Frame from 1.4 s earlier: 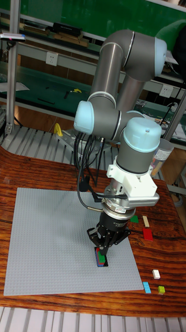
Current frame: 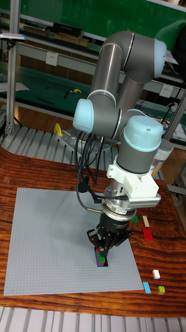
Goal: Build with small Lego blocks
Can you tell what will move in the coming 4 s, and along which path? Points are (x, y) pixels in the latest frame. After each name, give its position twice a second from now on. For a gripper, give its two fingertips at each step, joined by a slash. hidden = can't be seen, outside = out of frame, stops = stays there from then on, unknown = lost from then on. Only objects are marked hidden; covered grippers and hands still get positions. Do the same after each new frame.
black robot gripper: (102, 256)/(104, 256) (101, 261)/(103, 261) (102, 257)/(104, 258) (103, 255)/(104, 256) (103, 254)/(105, 255) (95, 252)/(97, 253) (87, 250)/(88, 250) (78, 247)/(79, 247) (71, 244)/(73, 245)

